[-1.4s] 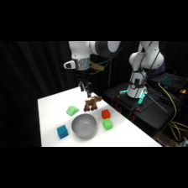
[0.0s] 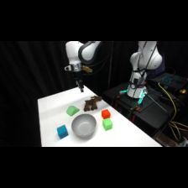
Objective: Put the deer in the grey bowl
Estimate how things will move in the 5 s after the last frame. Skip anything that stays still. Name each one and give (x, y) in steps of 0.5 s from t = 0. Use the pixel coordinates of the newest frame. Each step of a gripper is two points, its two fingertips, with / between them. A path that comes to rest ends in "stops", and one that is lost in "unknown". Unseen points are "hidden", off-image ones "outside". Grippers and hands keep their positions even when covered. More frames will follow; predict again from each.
brown plush deer: (92, 103) (92, 103) (92, 103) (92, 103) (92, 103) (92, 100) (92, 99) (92, 100) (92, 101) (89, 107) (84, 113)
robot gripper: (82, 92)/(79, 87) (86, 94)/(84, 90) (90, 97)/(88, 93) (91, 101)/(89, 97) (91, 105)/(90, 102) (90, 101)/(89, 99) (90, 99)/(89, 97) (91, 100)/(89, 98) (92, 101)/(90, 99) (88, 107)/(86, 104) (83, 115)/(81, 111)

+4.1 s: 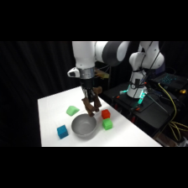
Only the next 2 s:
brown plush deer: (92, 102) (87, 108) (82, 115) (79, 121) (80, 122)
robot gripper: (92, 102)/(90, 99) (87, 109)/(85, 106) (82, 117)/(80, 113) (79, 121)/(76, 116) (81, 112)/(76, 106)

